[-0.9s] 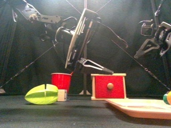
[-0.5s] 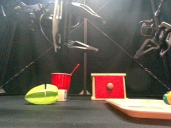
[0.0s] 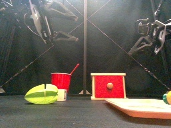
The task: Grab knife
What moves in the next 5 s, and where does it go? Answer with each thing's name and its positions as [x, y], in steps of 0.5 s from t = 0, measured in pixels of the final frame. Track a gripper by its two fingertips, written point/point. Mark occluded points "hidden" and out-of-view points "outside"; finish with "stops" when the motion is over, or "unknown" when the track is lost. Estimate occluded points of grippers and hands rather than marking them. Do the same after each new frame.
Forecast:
left gripper: [77, 19]/[78, 40] [52, 14]/[57, 32] [41, 18]/[47, 33] [41, 24]/[45, 38] [41, 25]/[45, 39] [41, 26]/[45, 40] [41, 26]/[45, 41] [41, 26]/[44, 41] stops
right gripper: [129, 53]/[130, 55] [113, 43]/[115, 44] [98, 36]/[100, 37] [88, 35]/[90, 35] [84, 39]/[86, 40] [80, 47]/[81, 48] [77, 56]/[80, 59] [76, 62]/[80, 68] [72, 65]/[77, 71] [71, 67]/[75, 71] [72, 68]/[74, 71]

